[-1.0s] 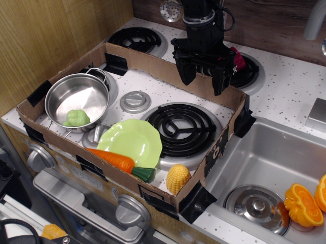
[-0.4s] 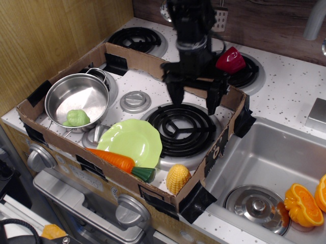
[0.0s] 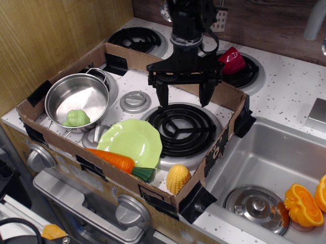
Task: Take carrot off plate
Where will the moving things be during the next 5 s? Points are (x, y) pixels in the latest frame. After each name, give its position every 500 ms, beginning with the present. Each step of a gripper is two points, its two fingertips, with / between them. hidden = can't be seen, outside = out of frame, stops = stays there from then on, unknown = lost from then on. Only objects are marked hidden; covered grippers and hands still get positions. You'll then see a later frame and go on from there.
orange toy carrot: (123, 164) (123, 164) (123, 164) (123, 164) (123, 164) (123, 163) (123, 161) (123, 160) (123, 159) (122, 131) (147, 91)
light green plate: (129, 146) (129, 146) (129, 146) (129, 146) (129, 146) (130, 147) (132, 147) (134, 146) (137, 144) (135, 147) (133, 149)
black robot gripper: (164, 106)/(204, 106) (153, 105)/(189, 95) (140, 120)/(170, 103) (133, 138)/(157, 115) (118, 152)/(141, 127) (116, 164)/(138, 138) (114, 168)/(137, 143) (116, 171)/(136, 146) (118, 170)/(130, 155) (114, 141)/(129, 126) (139, 99)/(153, 86)

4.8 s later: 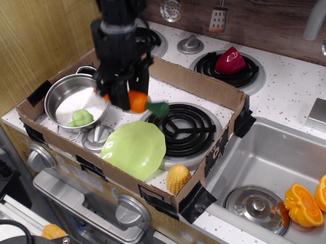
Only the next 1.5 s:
orange toy carrot: (133, 101) (168, 76) (189, 82) (197, 89)
black robot gripper: (125, 109)/(139, 96) (160, 83)/(174, 71) (183, 90)/(195, 77) (190, 97)/(202, 85)

